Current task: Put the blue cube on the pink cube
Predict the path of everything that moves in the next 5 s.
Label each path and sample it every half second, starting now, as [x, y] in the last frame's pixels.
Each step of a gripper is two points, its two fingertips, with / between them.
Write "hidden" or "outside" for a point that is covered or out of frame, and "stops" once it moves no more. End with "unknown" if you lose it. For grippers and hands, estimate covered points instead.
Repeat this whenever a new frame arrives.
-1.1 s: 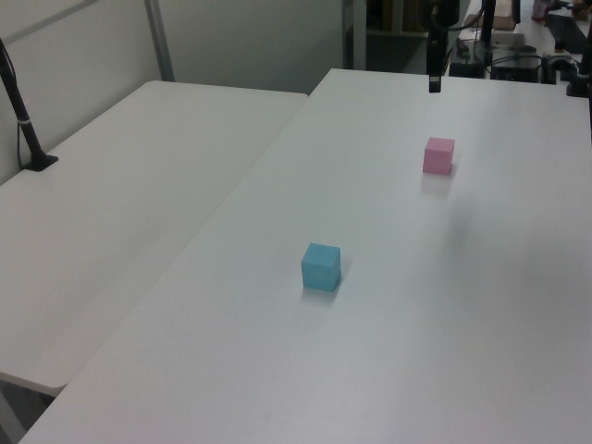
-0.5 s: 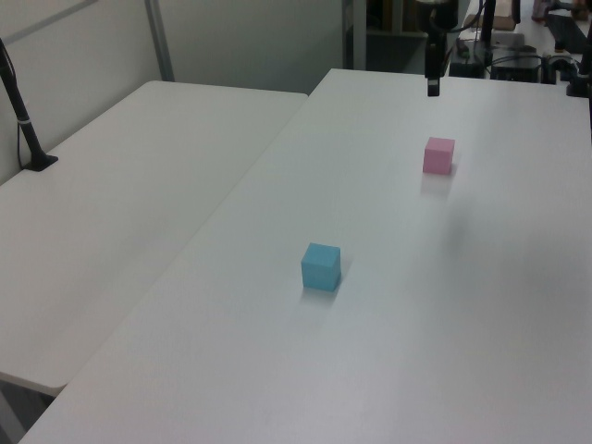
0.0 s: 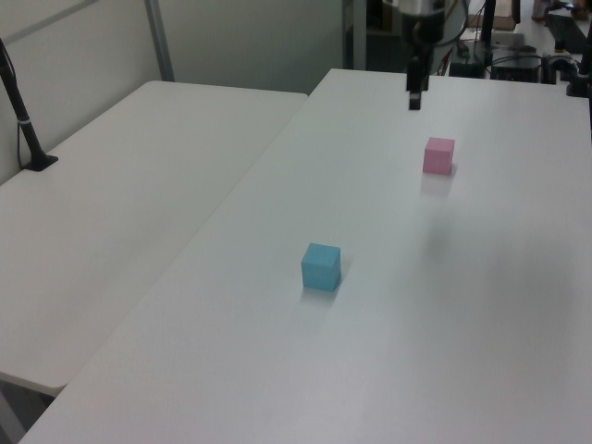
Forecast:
blue cube: [321, 267] [321, 267] [321, 267] [321, 267] [320, 257] [353, 166] [409, 109] [435, 114] [441, 126] [443, 132] [444, 133]
gripper: [421, 94]/[413, 112] [365, 171]/[354, 195] [341, 219]/[329, 247] [328, 252]/[316, 283] [314, 255]/[305, 273] [354, 155]/[347, 171] [412, 101]/[408, 114] [436, 112]/[432, 125] [442, 121]/[438, 134] [444, 116]/[437, 134] [444, 102]/[436, 120]

